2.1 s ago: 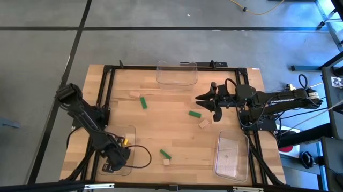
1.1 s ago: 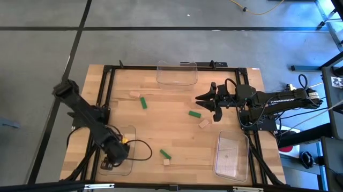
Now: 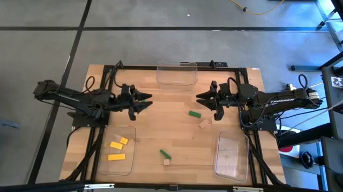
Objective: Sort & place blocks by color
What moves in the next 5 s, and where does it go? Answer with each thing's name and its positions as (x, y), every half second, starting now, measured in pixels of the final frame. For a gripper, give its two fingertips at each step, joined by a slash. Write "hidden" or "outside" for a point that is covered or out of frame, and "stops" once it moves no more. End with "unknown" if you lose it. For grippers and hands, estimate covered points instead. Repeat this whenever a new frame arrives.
green block: (143, 103) (143, 103) (143, 103) (143, 103) (143, 103) (143, 104) (144, 104) (150, 101) (162, 94) (162, 93) hidden
robot's left gripper: (152, 96)/(153, 102) (152, 95)/(152, 101) (151, 93)/(153, 99) (147, 89)/(151, 92) (139, 99)/(146, 100) (141, 103)/(148, 101) (140, 103)/(145, 103) (149, 101)/(152, 101) (163, 92)/(163, 95) (164, 89)/(164, 92) (172, 78)/(174, 80)
robot's right gripper: (197, 100)/(196, 96) (197, 100)/(196, 96) (197, 96)/(197, 93) (197, 91)/(197, 88) (196, 91)/(198, 88) (197, 90)/(198, 88) (197, 91)/(198, 88) (197, 91)/(198, 89) (195, 97)/(196, 94) stops

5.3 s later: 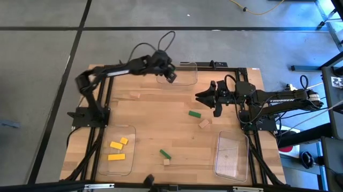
robot's left gripper: (171, 71)/(173, 72) (169, 79)/(171, 80) (168, 79)/(171, 81) (169, 73)/(172, 75) (164, 75)/(165, 79) (150, 93)/(150, 97) stops
robot's right gripper: (196, 99)/(196, 95) (196, 98)/(196, 95) (196, 98)/(196, 95) (196, 98)/(196, 95) (196, 98)/(196, 94) (196, 98)/(196, 94) (196, 98)/(196, 94) (191, 99)/(191, 97) (188, 106)/(190, 100) (194, 110)/(196, 104) (192, 116)/(195, 109)

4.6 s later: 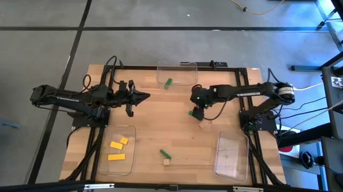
green block: (195, 114) (195, 114) (195, 114) hidden (191, 107) (188, 102) (185, 90) (179, 70) (179, 74) (179, 77) (179, 81)
robot's right gripper: (193, 111)/(196, 105) (192, 116)/(195, 110) (194, 117)/(196, 112) (200, 118)/(201, 115) (188, 105)/(188, 103) (187, 103)/(187, 100) (186, 101)/(186, 98) (178, 72)/(180, 69) (177, 79)/(180, 78) (176, 78)/(182, 77) (177, 79)/(184, 74)

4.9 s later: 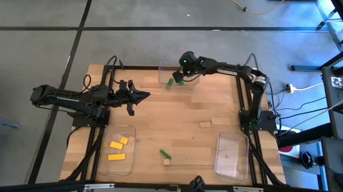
green block: (166, 154) (166, 154) (166, 154) (166, 154) (166, 154) (166, 154) (166, 154) (166, 154) (165, 148) (164, 137) (163, 103)
robot's left gripper: (150, 94)/(150, 94) (150, 94)/(150, 94) (150, 94)/(150, 94) (150, 94)/(150, 94) (150, 94)/(150, 94) (160, 109)/(160, 113) (164, 136)/(161, 142) (165, 149)/(161, 154) (164, 149)/(161, 153) (160, 138)/(160, 139) (160, 102)/(160, 104)
robot's right gripper: (176, 76)/(183, 73) (188, 102)/(191, 96) (195, 112)/(193, 103) (194, 110)/(194, 105) stops

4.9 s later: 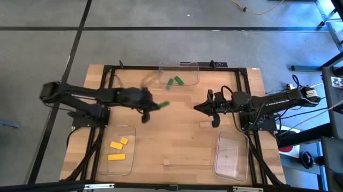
green block: (163, 105) (162, 95) (165, 94) (170, 97) (174, 100) (175, 101) (178, 101) (190, 99) (200, 96) (198, 86) (190, 72)
robot's left gripper: (160, 108)/(160, 109) (162, 95)/(162, 97) (163, 97)/(163, 99) (163, 98)/(163, 99) (174, 103)/(174, 105) (174, 105)/(174, 106) (174, 104)/(174, 108) (158, 93)/(159, 98) (151, 91)/(152, 96) (151, 88)/(151, 93) (151, 88)/(151, 93)
robot's right gripper: (194, 108)/(194, 108) (194, 106)/(194, 105) (194, 105)/(194, 105) (191, 105)/(192, 98) (172, 105)/(174, 96) (172, 103)/(173, 97) (172, 104)/(173, 102) (190, 100)/(190, 98) (203, 95)/(204, 94) (195, 85)/(196, 83) (187, 72)/(188, 72)

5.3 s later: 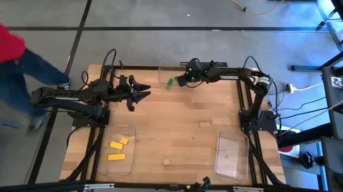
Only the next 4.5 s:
robot's left gripper: (151, 87)/(151, 92) (151, 87)/(151, 92) (151, 87)/(151, 92) (151, 87)/(151, 92) (151, 88)/(151, 93) (150, 85)/(151, 90) (143, 92)/(145, 99) (137, 93)/(135, 101) (136, 92)/(134, 99) (135, 95)/(134, 99)
robot's right gripper: (183, 79)/(184, 78) (183, 78)/(186, 77) (183, 75)/(188, 73) (192, 95)/(195, 90) (200, 105)/(198, 97) stops

